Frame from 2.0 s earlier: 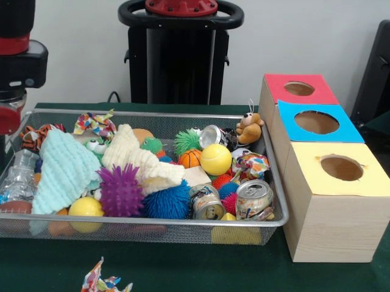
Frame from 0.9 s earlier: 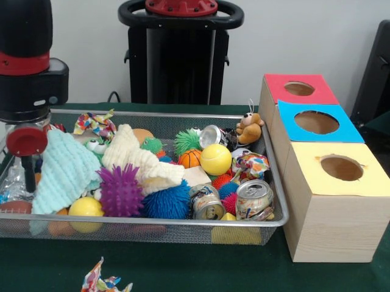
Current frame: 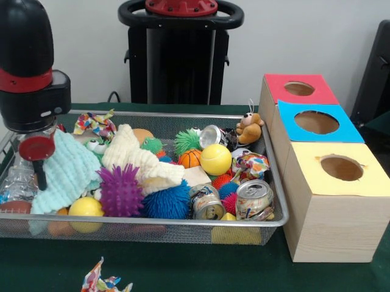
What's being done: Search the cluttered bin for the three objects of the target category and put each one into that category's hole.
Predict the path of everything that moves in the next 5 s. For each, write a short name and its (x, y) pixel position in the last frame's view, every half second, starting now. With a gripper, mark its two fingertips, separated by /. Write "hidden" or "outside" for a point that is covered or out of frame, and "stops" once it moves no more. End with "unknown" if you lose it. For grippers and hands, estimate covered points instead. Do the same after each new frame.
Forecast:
crushed clear plastic bottle: (18, 186) (18, 186) (16, 186) (13, 185) (13, 185) (13, 185) (12, 184) (10, 185) (2, 189) stops
gripper: (42, 183)/(37, 169) (44, 185)/(38, 171) (38, 184)/(32, 170) (30, 180)/(24, 166) (24, 177)/(19, 163) (21, 181)/(15, 167) (19, 183)/(14, 168) (15, 184)/(10, 170) (3, 187)/(3, 187) (10, 192)/(10, 192) (13, 201)/(6, 186)

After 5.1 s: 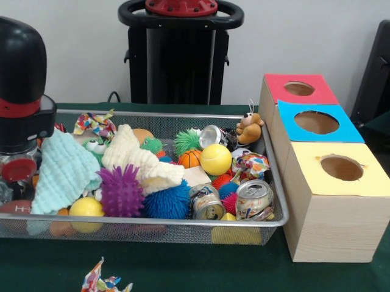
gripper: (12, 201)/(6, 186) (12, 201)/(6, 186) (9, 196)/(3, 181) outside outside outside outside outside outside outside (19, 192)/(14, 177)

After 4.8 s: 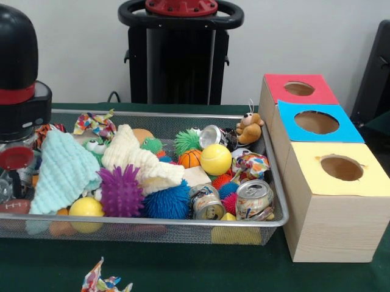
gripper: (14, 191)/(8, 176) (21, 193)/(16, 179) (21, 194)/(15, 179) (19, 192)/(15, 183) (18, 193)/(18, 193) (20, 197)/(17, 189) (25, 198)/(18, 183) (20, 198)/(12, 183) (8, 196)/outside (8, 197)/outside (2, 190)/outside

